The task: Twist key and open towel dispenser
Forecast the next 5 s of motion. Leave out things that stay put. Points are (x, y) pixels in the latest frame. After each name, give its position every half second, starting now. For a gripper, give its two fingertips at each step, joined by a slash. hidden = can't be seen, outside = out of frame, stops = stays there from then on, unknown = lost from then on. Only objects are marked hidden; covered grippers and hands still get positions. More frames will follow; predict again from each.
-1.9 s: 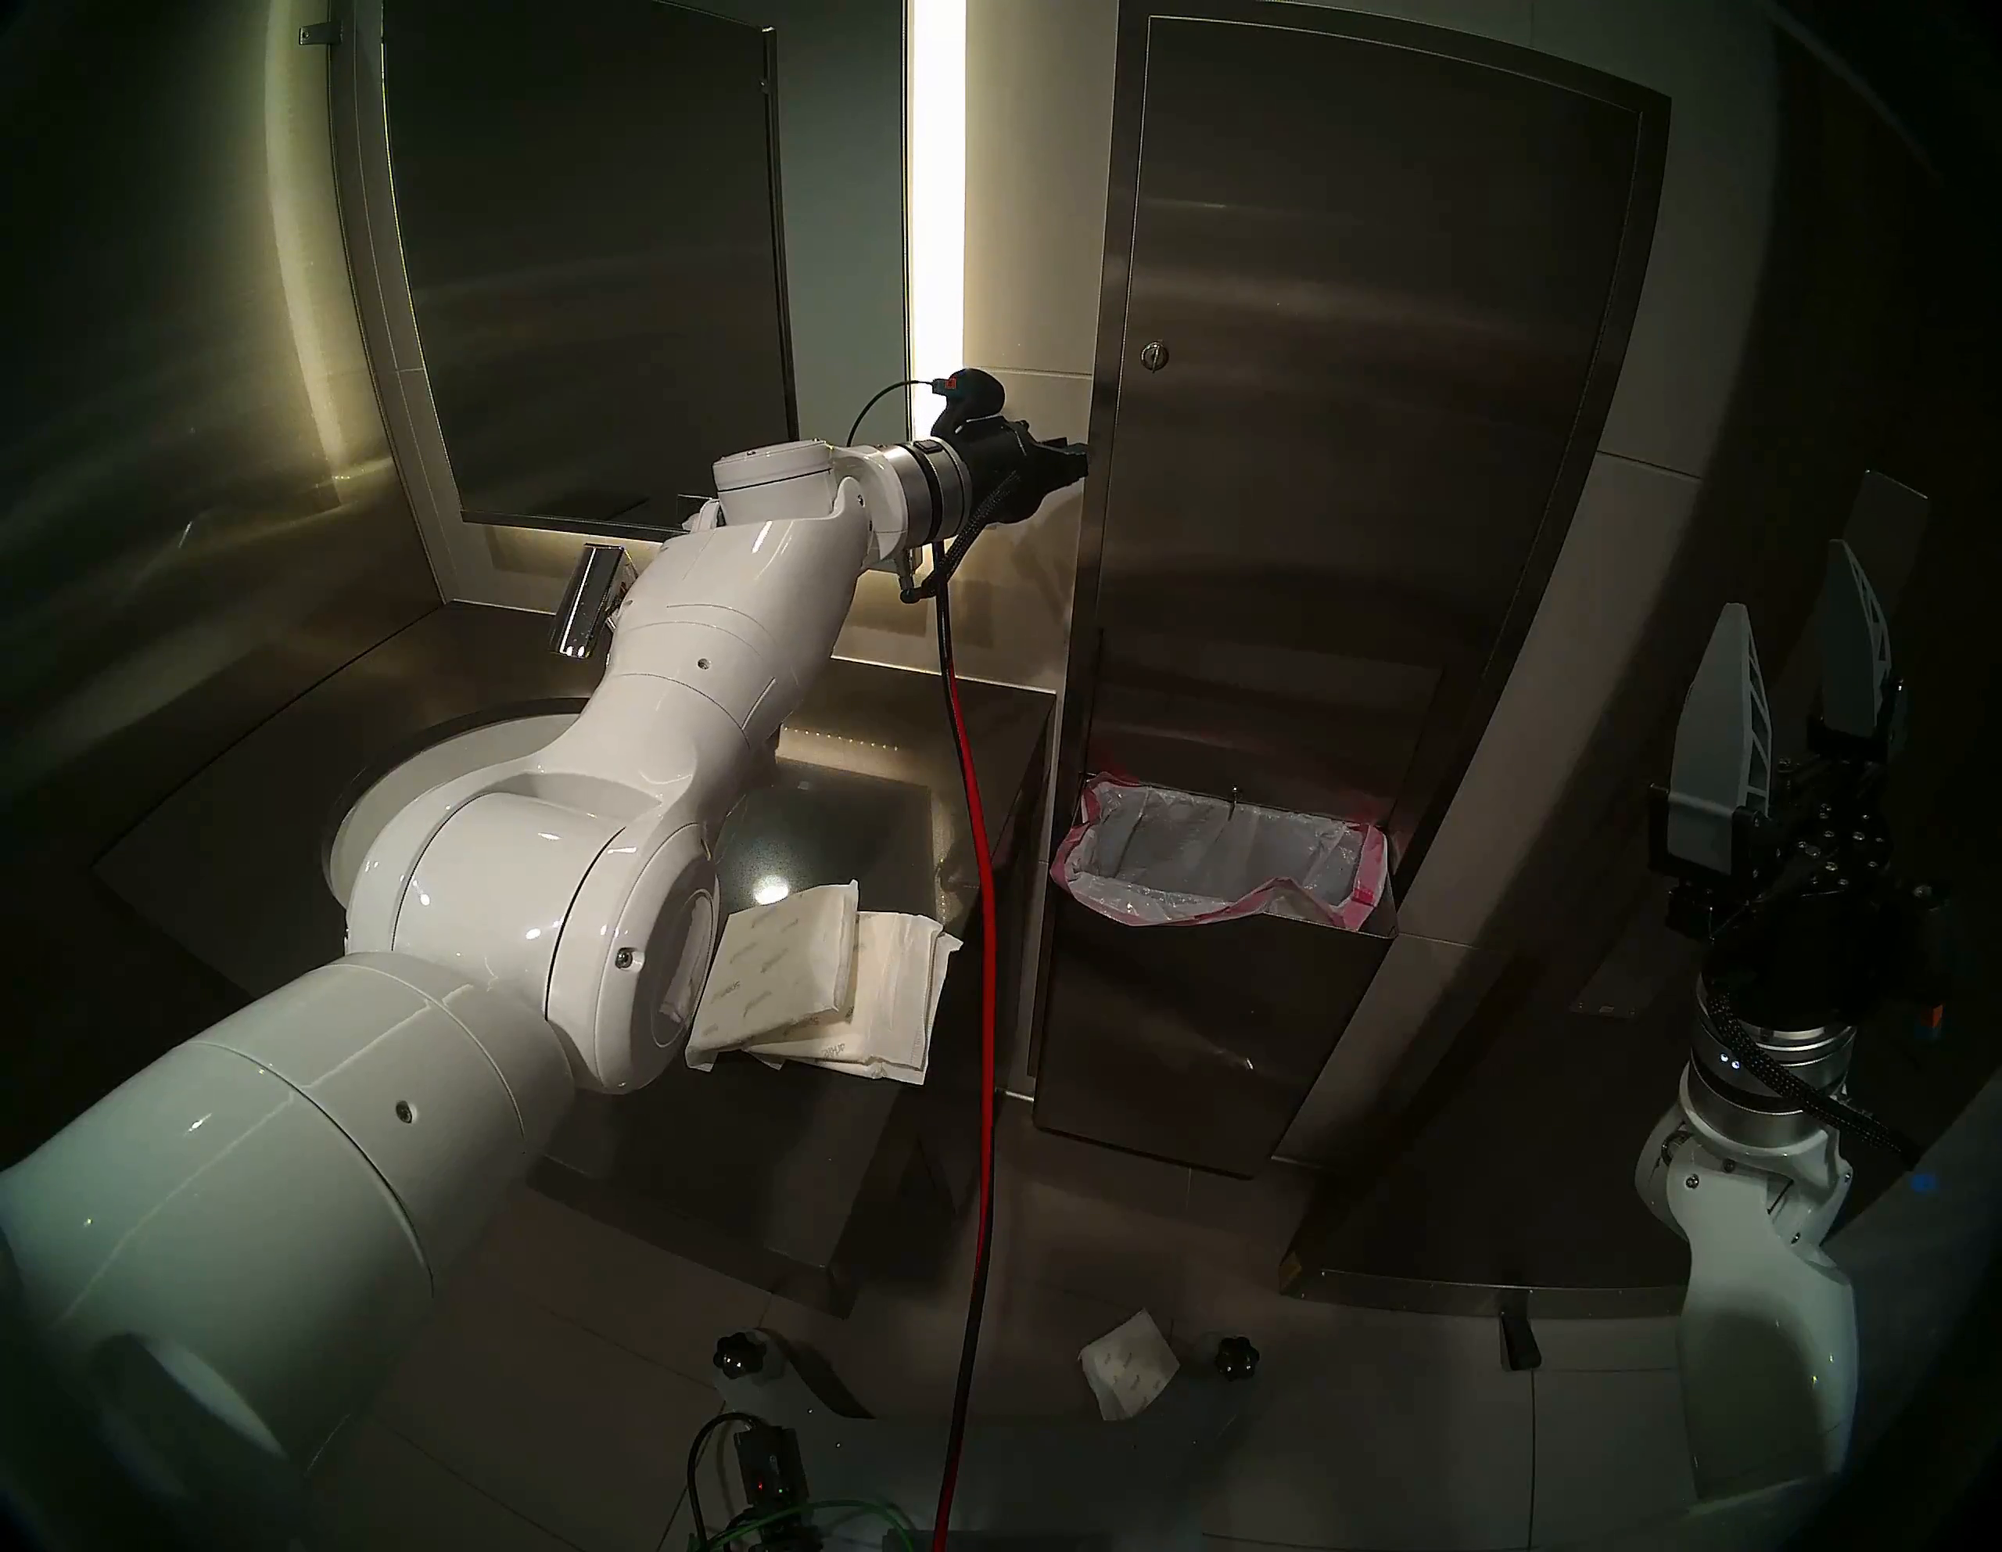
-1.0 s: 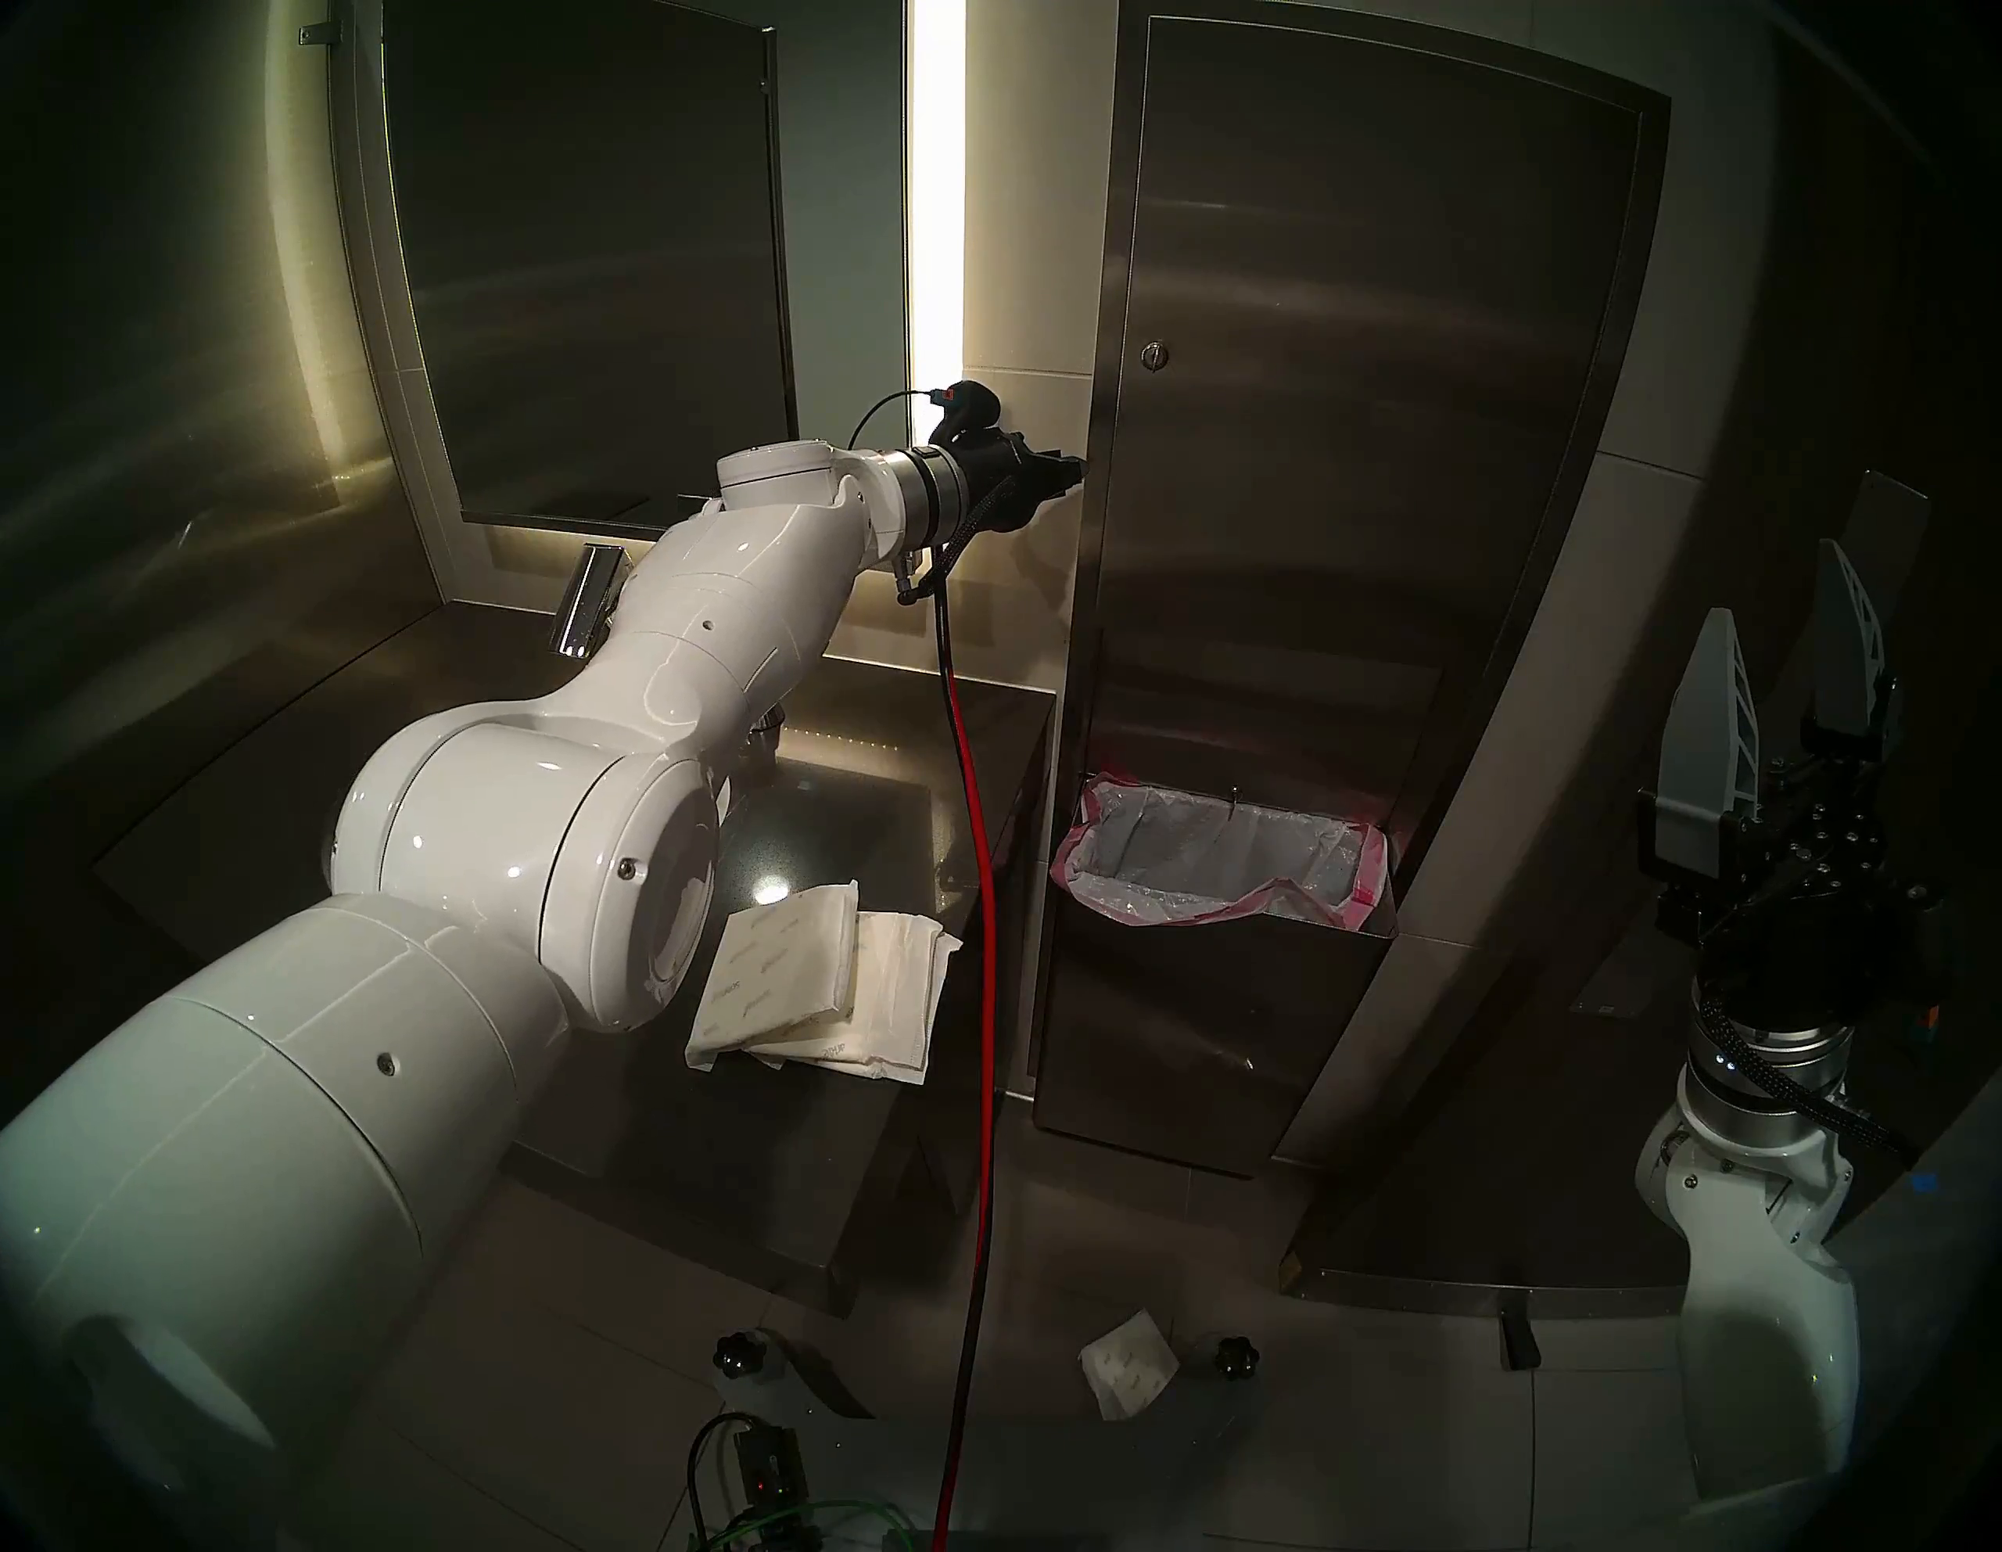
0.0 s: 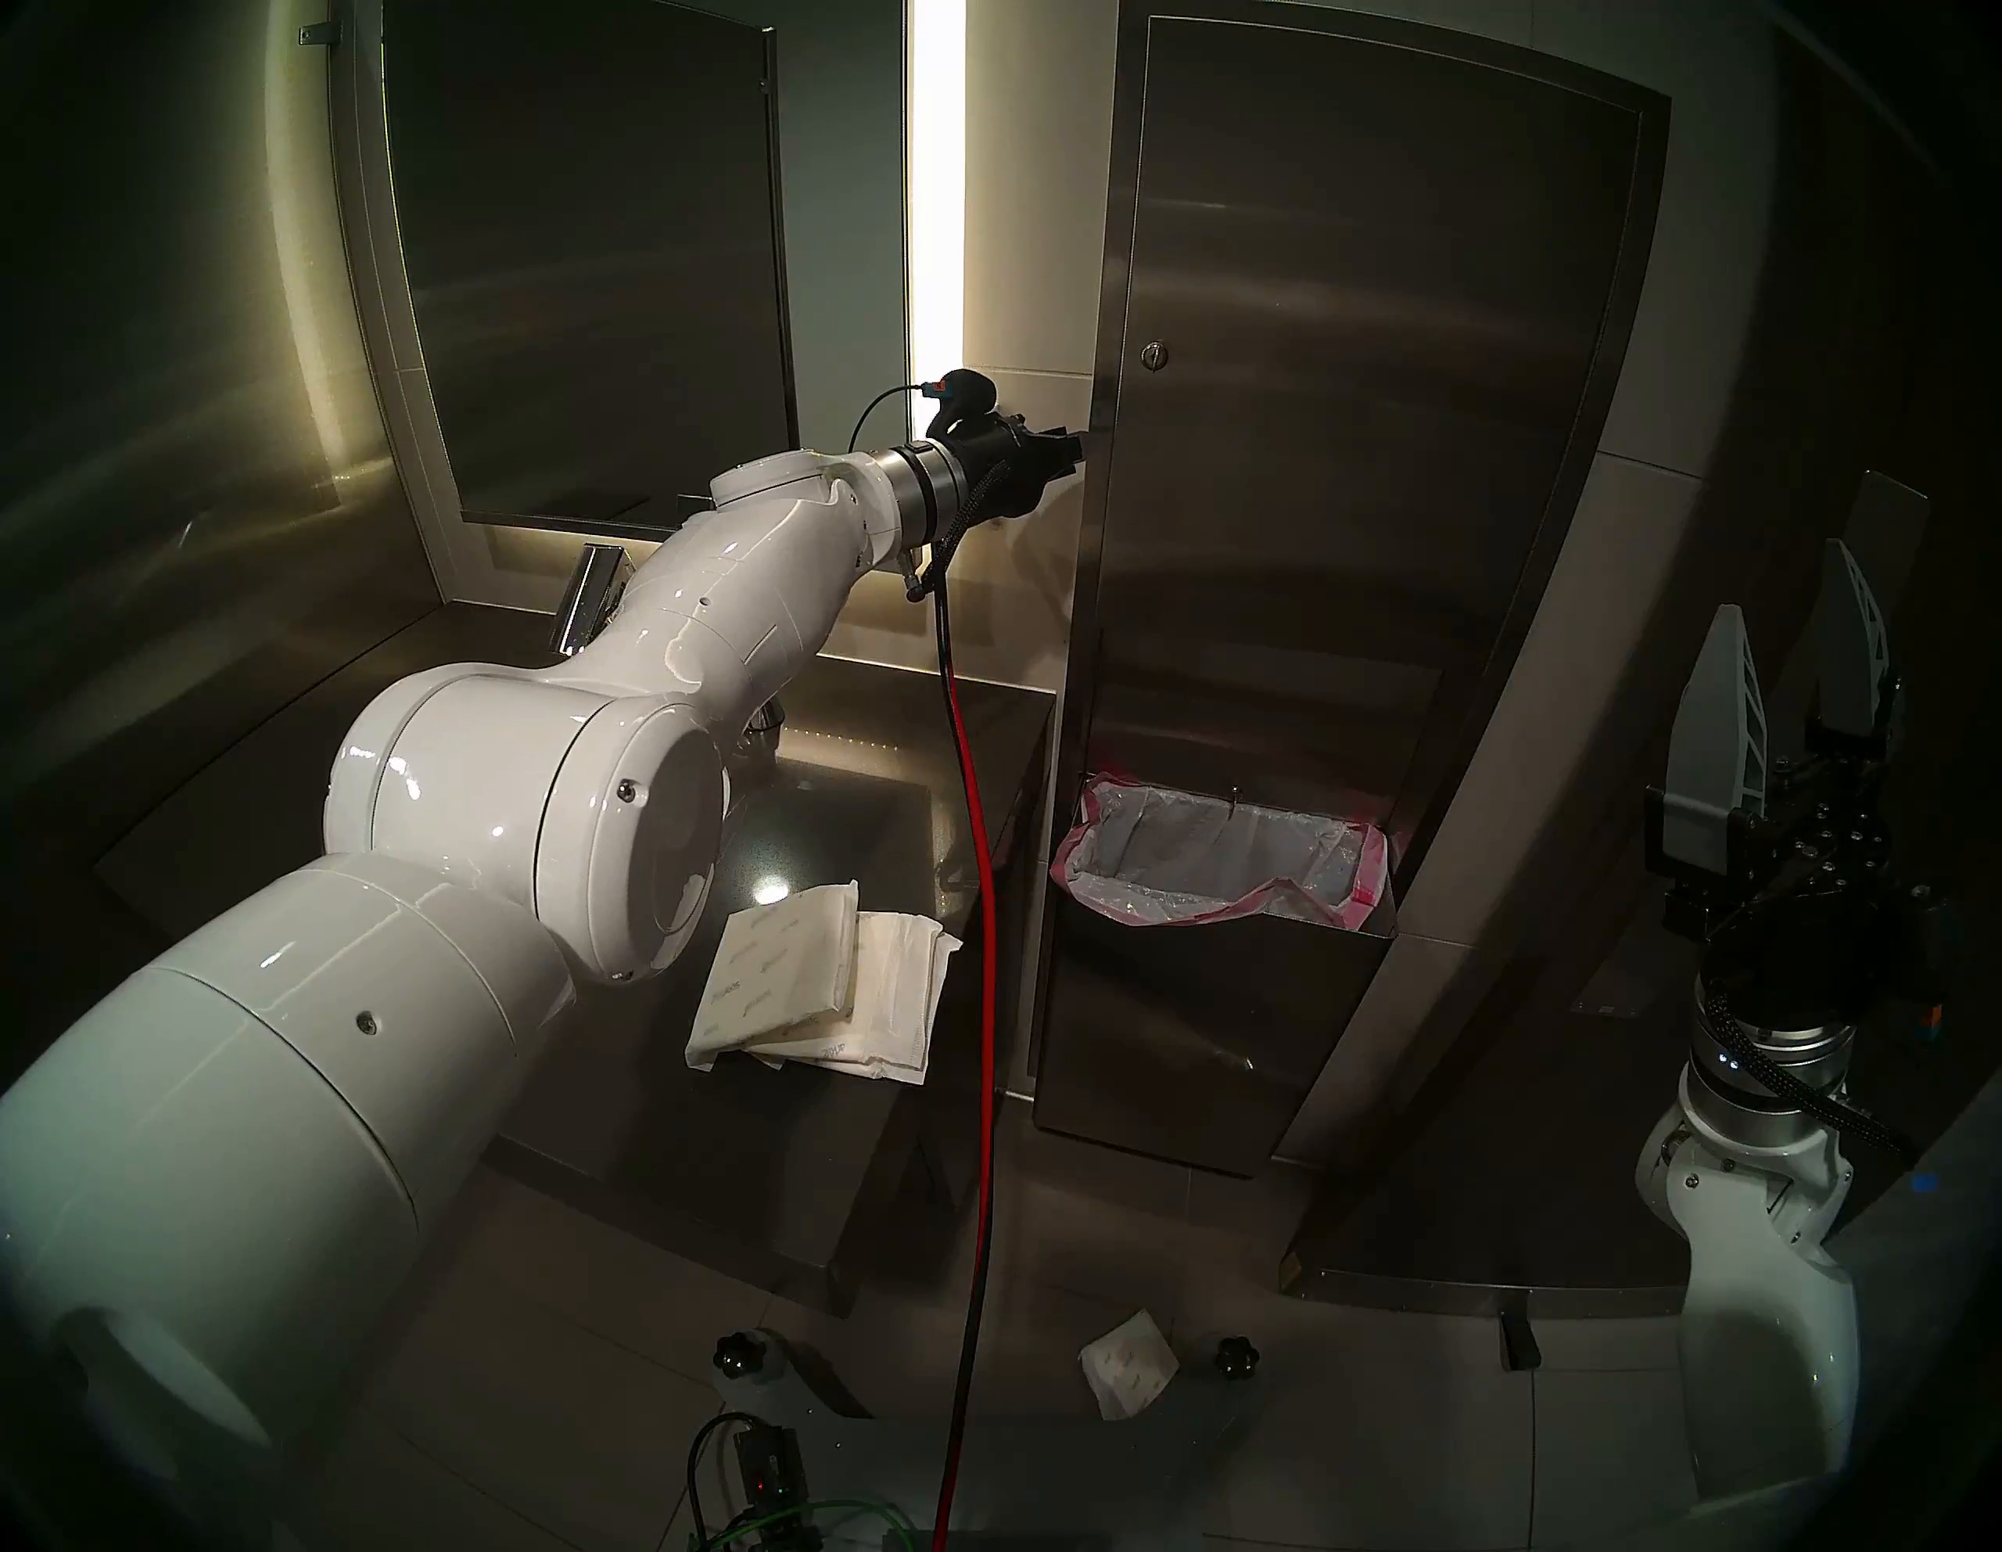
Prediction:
robot's left gripper: (1068, 445)/(1070, 444) (1094, 442)/(1096, 442) (1087, 425)/(1089, 424) (1127, 409)/(1129, 408) (1129, 457)/(1131, 457) (1045, 546)/(1047, 546) (1041, 459)/(1044, 459) (1058, 431)/(1061, 431) (1054, 396)/(1057, 396) (1050, 232)/(1053, 232) (923, 204)/(926, 205)
robot's right gripper: (1836, 636)/(1760, 719) (1837, 637)/(1761, 719) (1835, 637)/(1756, 721) (1823, 637)/(1730, 730) (1815, 638)/(1713, 737) (1808, 640)/(1699, 742) (1800, 643)/(1686, 748) (1793, 645)/(1673, 754) (1785, 647)/(1660, 760) (1788, 645)/(1665, 758) (1800, 642)/(1684, 749)

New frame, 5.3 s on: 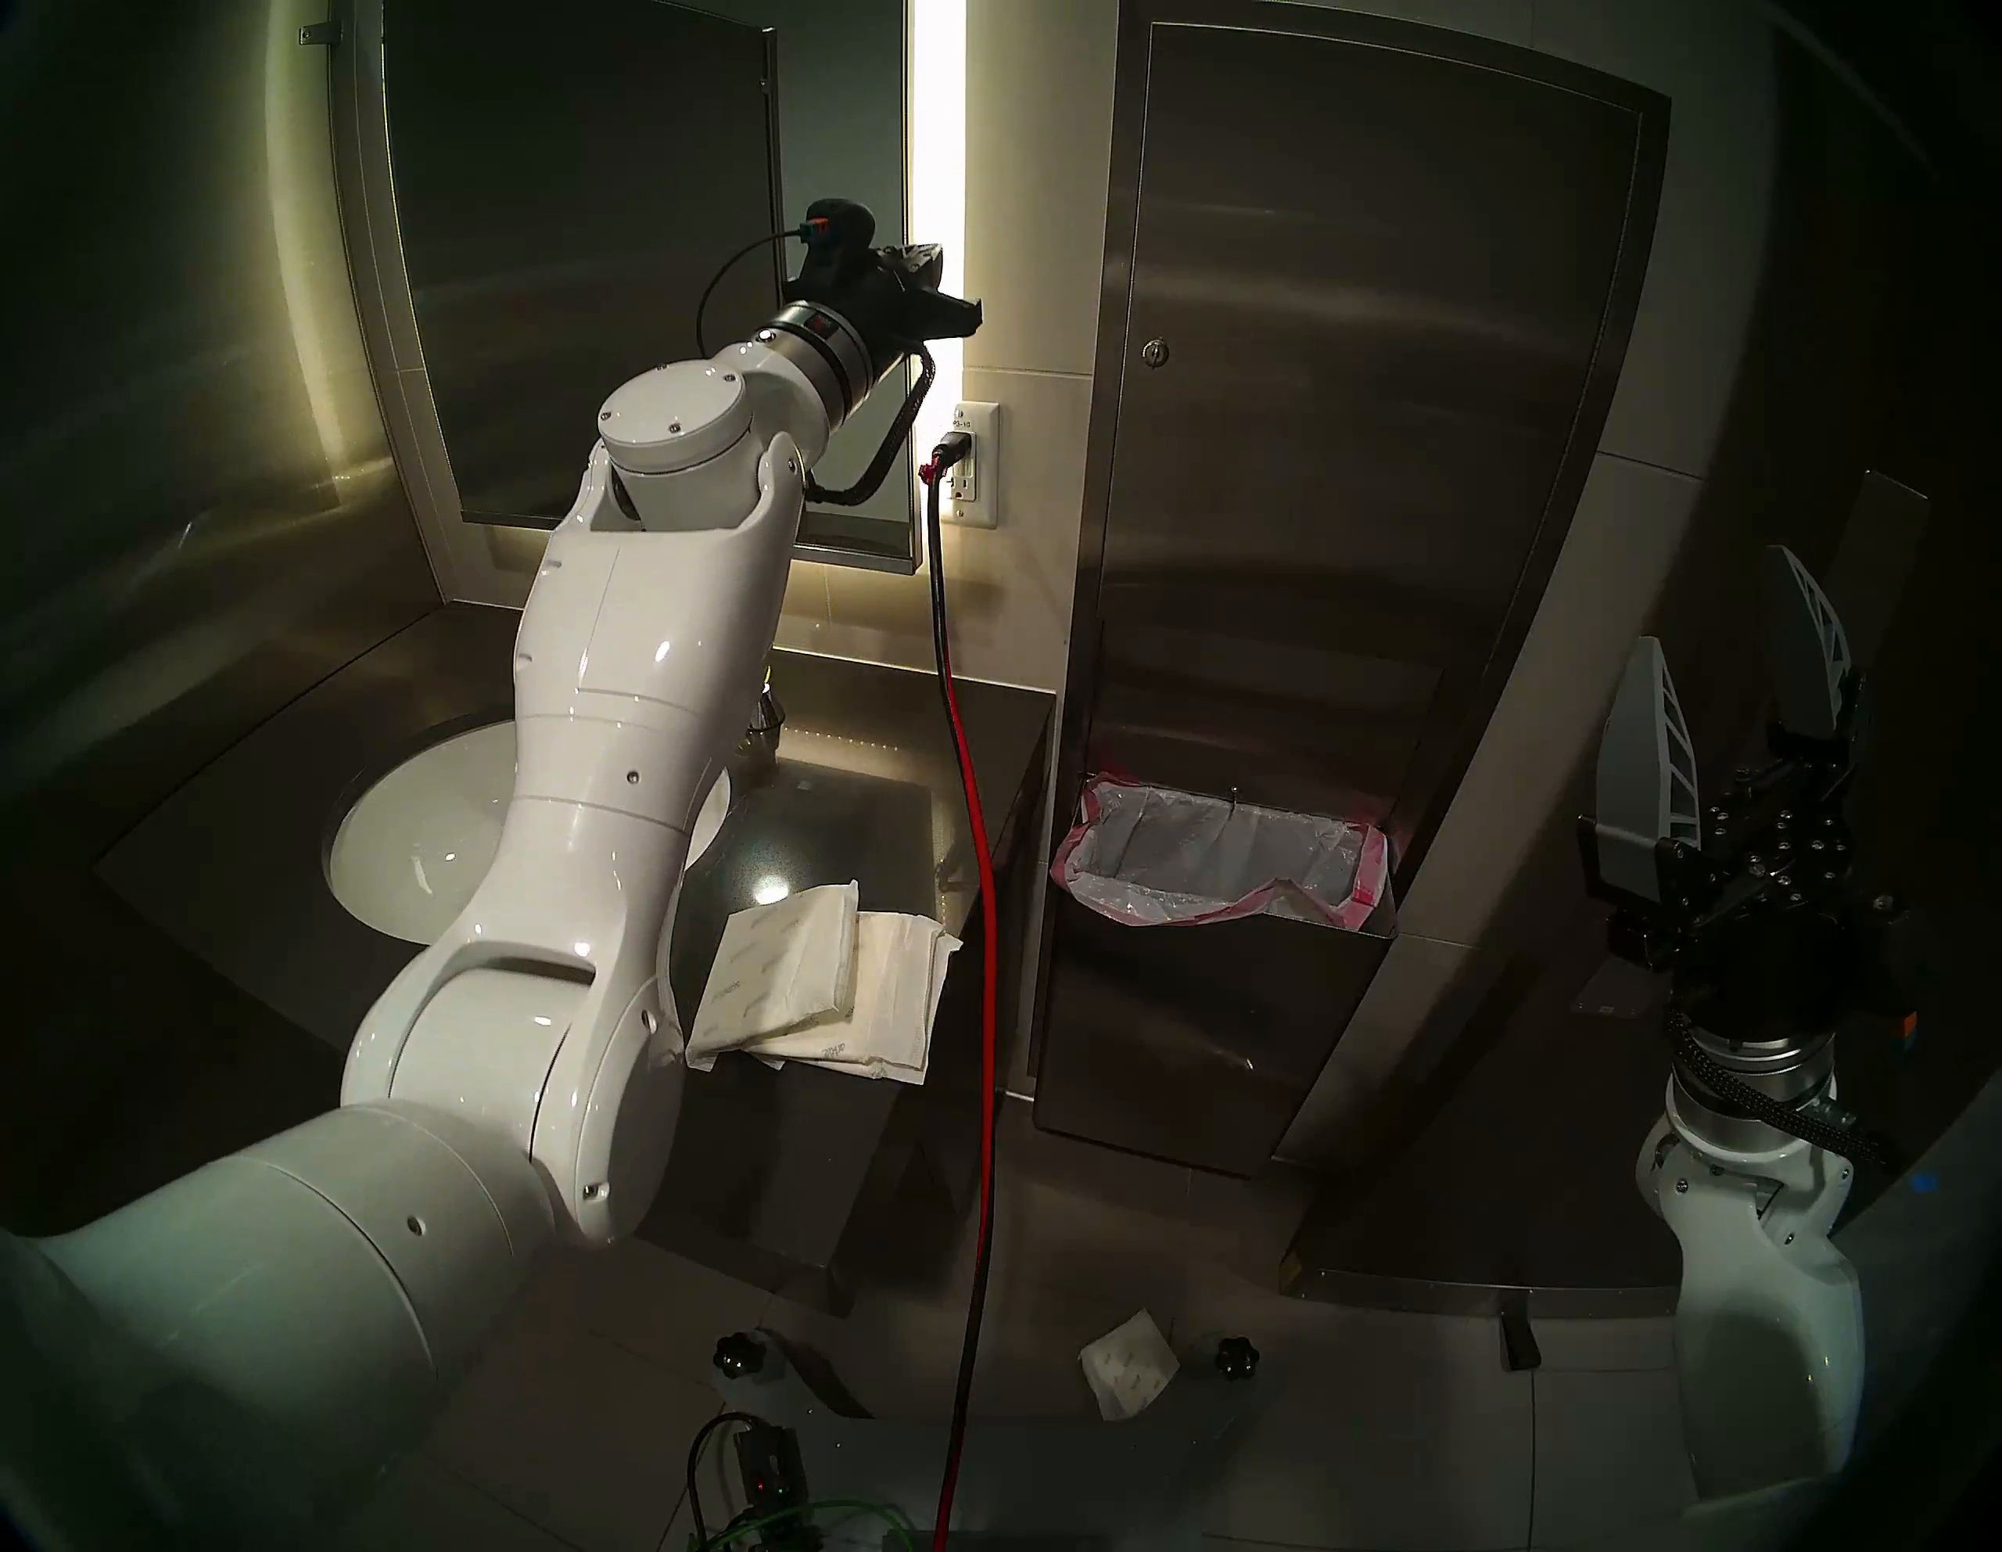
robot's left gripper: (915, 257)/(918, 257) (946, 317)/(950, 318) (988, 359)/(992, 359) (993, 403)/(998, 404) (989, 474)/(995, 475) (942, 561)/(948, 561) (911, 678)/(916, 679) (890, 724)/(895, 725) (872, 740)/(877, 741) (859, 742)/(864, 743) (848, 742)/(853, 742)
robot's right gripper: (1803, 641)/(1689, 747) (1806, 641)/(1695, 744) (1808, 640)/(1699, 743) (1810, 640)/(1703, 741) (1812, 639)/(1707, 739) (1833, 583)/(1750, 679) (1815, 493)/(1765, 563) (1741, 429)/(1639, 509) (1635, 361)/(1511, 452) (1511, 306)/(1378, 402) (1365, 283)/(1234, 376)

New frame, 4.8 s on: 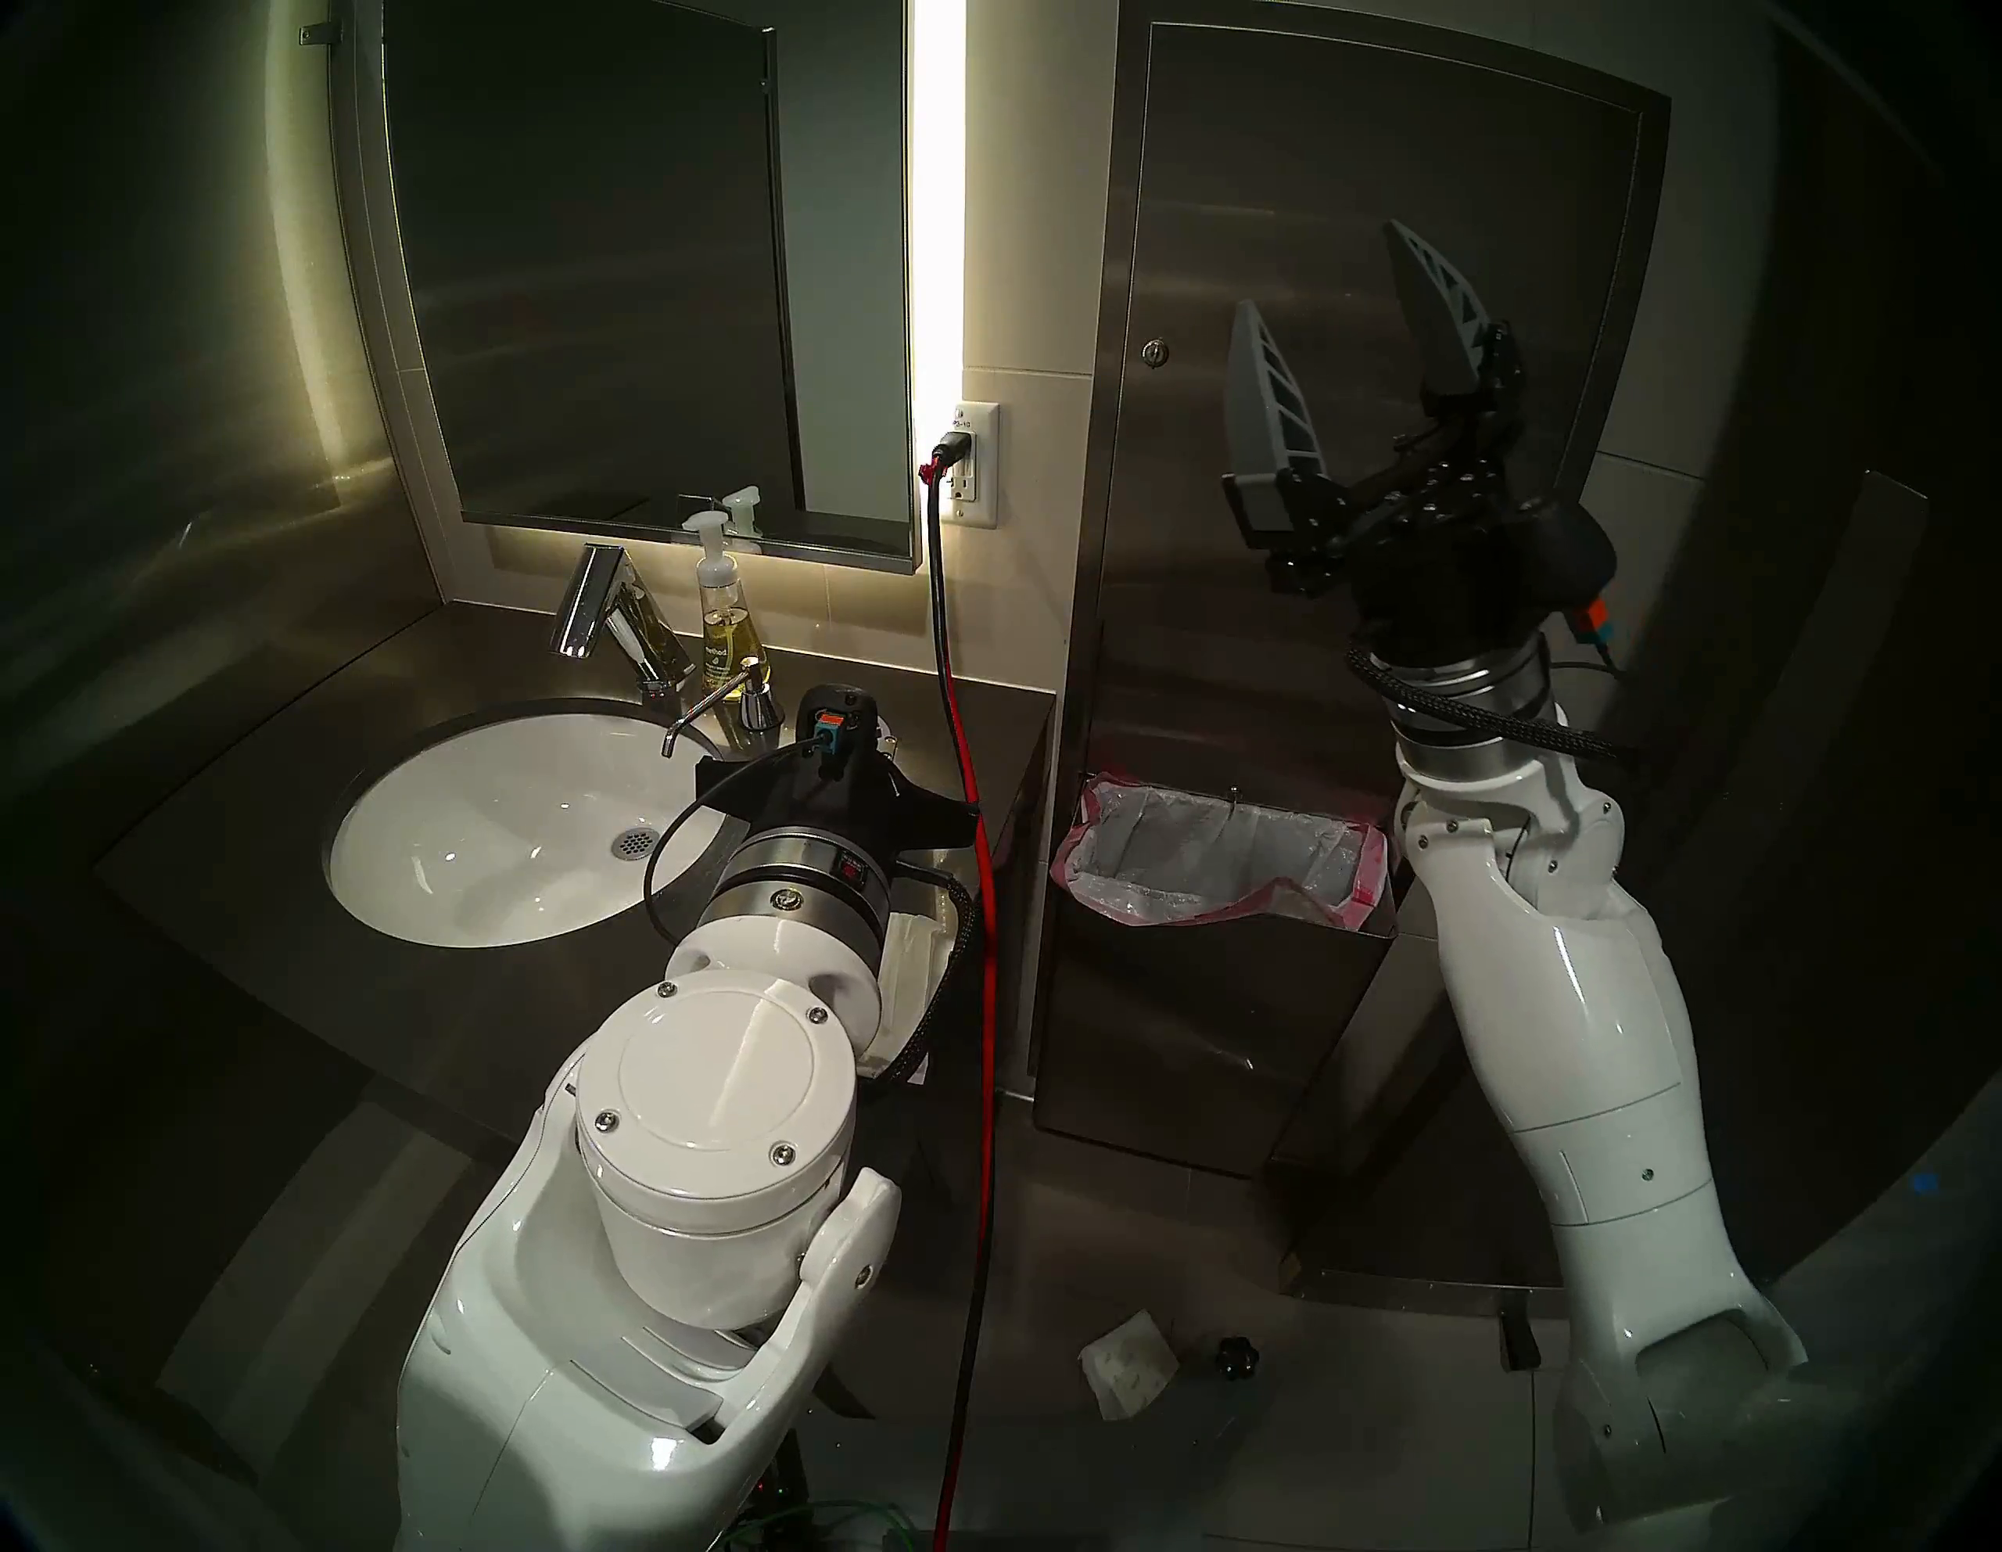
robot's left gripper: (853, 742)/(858, 743) (840, 738)/(845, 739) (822, 724)/(827, 725) (806, 712)/(812, 713) (798, 710)/(804, 710) (790, 709)/(796, 709) (782, 710)/(788, 710) (773, 710)/(779, 710) (764, 711)/(769, 710) (755, 711)/(760, 710) (746, 712)/(752, 711)
robot's right gripper: (1419, 290)/(1285, 386) (1310, 251)/(1178, 343) (1328, 215)/(1180, 307) (1313, 239)/(1172, 320) (1261, 225)/(1128, 297) (1220, 217)/(1091, 287) (1213, 210)/(1083, 276) (1196, 275)/(1072, 336) (1161, 274)/(1035, 342) (1162, 269)/(1034, 338) (1170, 307)/(1049, 367)

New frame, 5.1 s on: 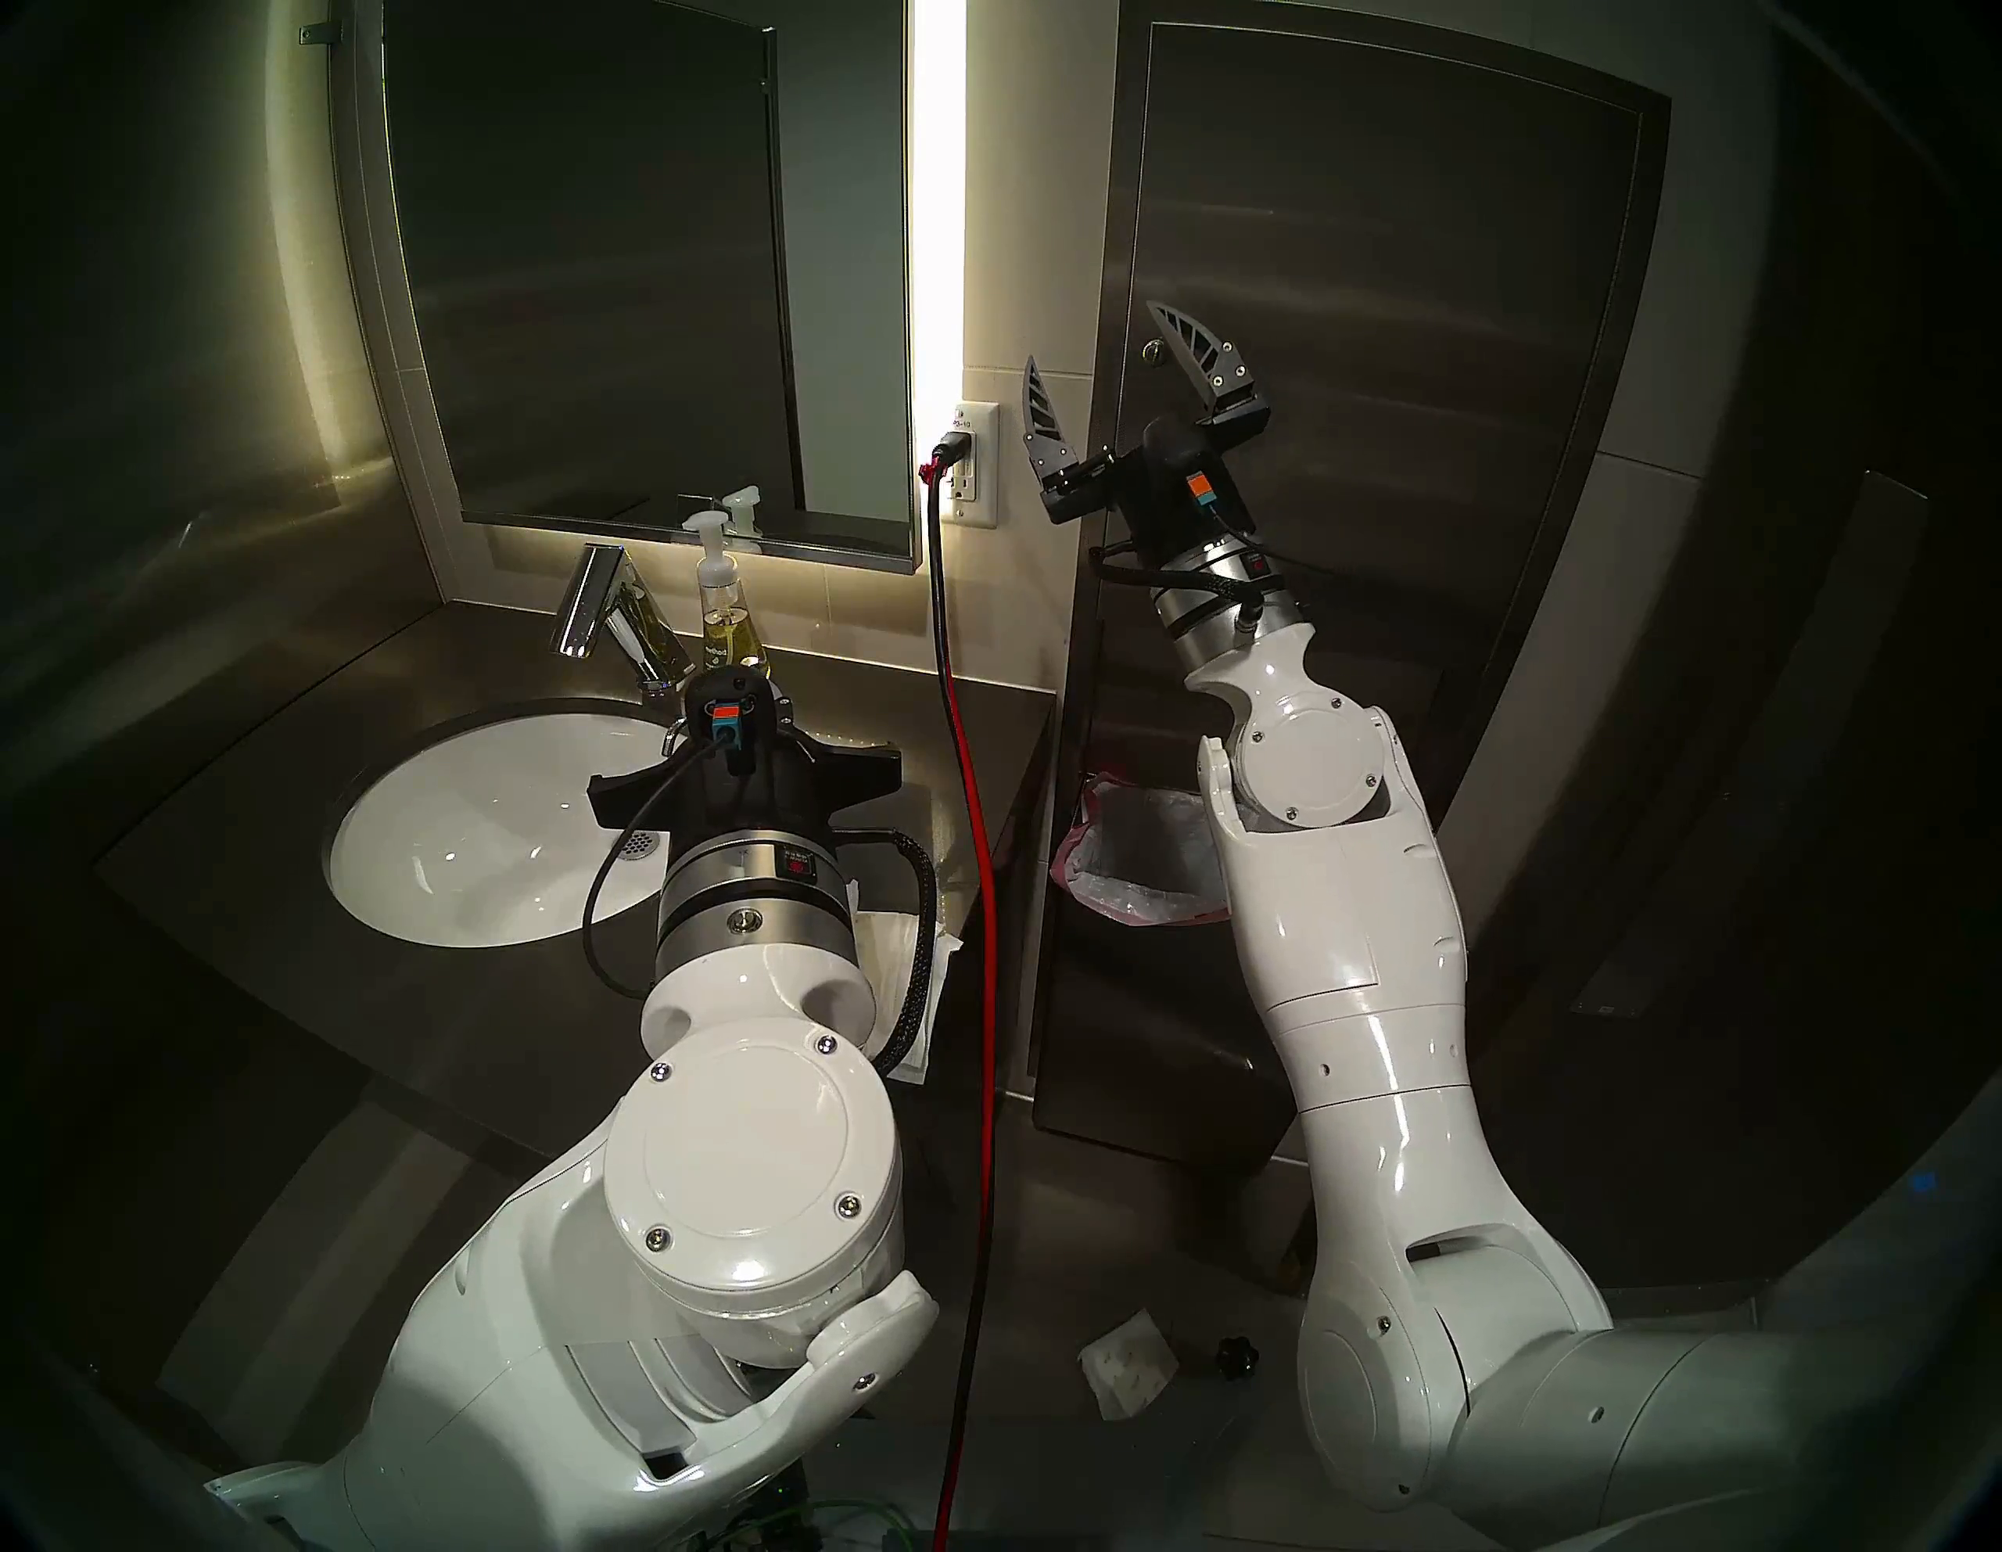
robot's right gripper: (1171, 327)/(1053, 382) (1179, 398)/(1075, 434) (1179, 389)/(1076, 419) (1197, 359)/(1093, 385) (1211, 344)/(1106, 368) (1182, 367)/(1150, 374) (1208, 347)/(1138, 363) (1185, 343)/(1143, 353) (1168, 333)/(1137, 341) (1156, 344)/(1154, 345) (1170, 355)/(1167, 356)

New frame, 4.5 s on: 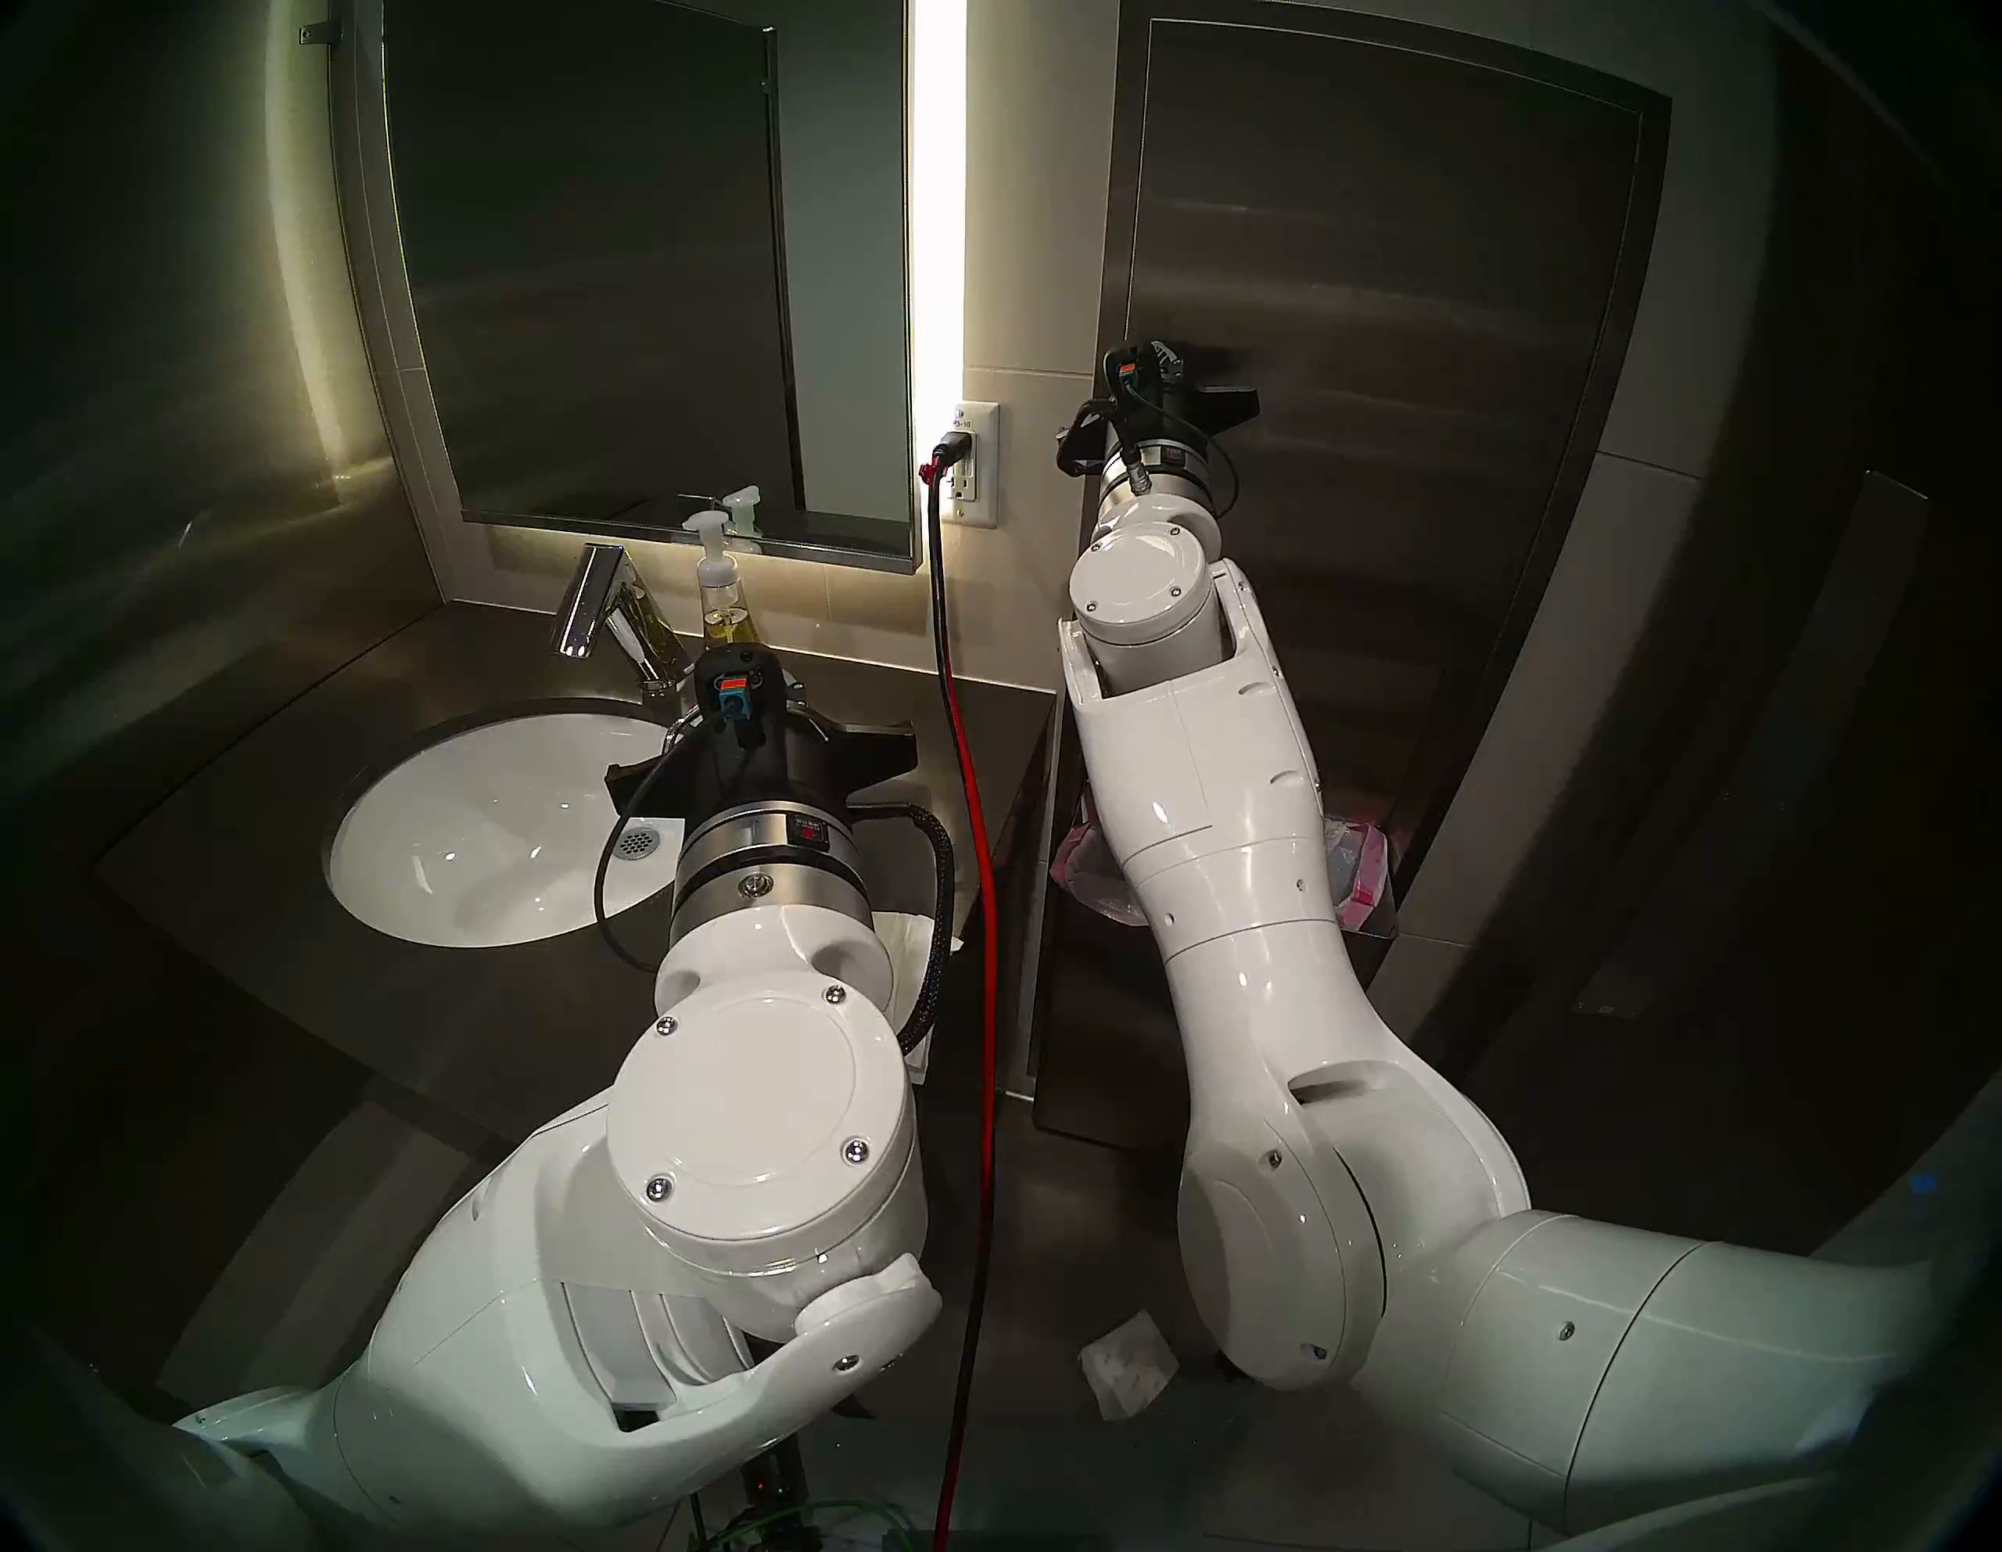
stainless steel towel dispenser door: (1351, 394) (1355, 396) (1359, 398) (1367, 404) stops
small metal key: hidden hidden (1164, 365) (1179, 375) (1202, 386) stops
robot's left gripper: (761, 700)/(766, 700) (765, 699)/(770, 698) (768, 698)/(773, 697) (770, 696)/(776, 696) (771, 696)/(777, 695) (774, 696)/(780, 695) (777, 696)/(782, 695) (779, 695)/(785, 695) (781, 695)/(787, 694) (783, 694)/(789, 694) (709, 690)/(853, 675)
robot's right gripper: (1156, 344)/(1154, 345) (1170, 355)/(1167, 356) (1189, 368)/(1185, 368) (1213, 383)/(1210, 384) (1251, 399)/(1248, 401) (1493, 370)/(1488, 371) (1772, 481)/(1662, 479) (1802, 625)/(1671, 638) (1794, 697)/(1657, 724) (1785, 727)/(1643, 767) (1779, 744)/(1633, 793)

